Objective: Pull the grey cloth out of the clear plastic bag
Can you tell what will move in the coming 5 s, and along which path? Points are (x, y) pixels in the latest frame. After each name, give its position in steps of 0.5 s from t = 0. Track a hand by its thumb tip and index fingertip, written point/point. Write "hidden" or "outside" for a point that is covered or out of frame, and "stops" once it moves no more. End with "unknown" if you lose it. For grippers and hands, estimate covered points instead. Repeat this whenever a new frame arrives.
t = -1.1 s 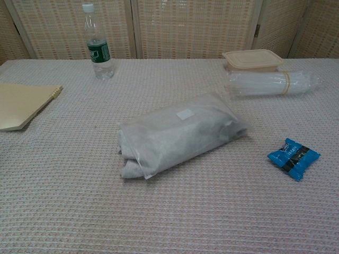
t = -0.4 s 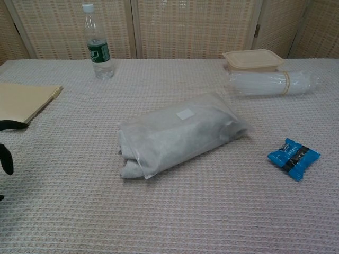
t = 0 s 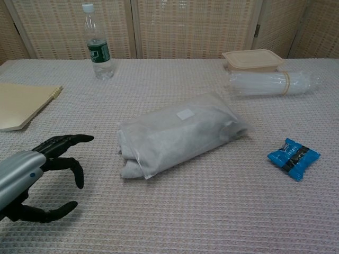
grey cloth: (179, 138) (179, 138) (179, 138) (179, 138) (180, 138) (181, 139) (178, 137) (176, 136) (174, 135) (148, 137) (108, 141)
clear plastic bag: (183, 133) (183, 133) (183, 133) (183, 133) (184, 133) (184, 134) (182, 134) (180, 133) (177, 132) (204, 128) (249, 121)
left robot hand: (75, 204)/(81, 187) (114, 189)/(120, 171) (126, 180)/(130, 158) (131, 175)/(132, 162) (132, 174)/(134, 167) (133, 175)/(135, 168) (128, 167)/(129, 161) (125, 162)/(126, 156) (122, 159)/(123, 153) (86, 143)/(88, 137) (28, 119)/(30, 113)
right robot hand: outside outside outside outside outside (301, 151)/(293, 129) (263, 139)/(260, 121) (248, 134)/(248, 121) (241, 131)/(242, 122) (271, 120)/(272, 113) (324, 105)/(324, 98)

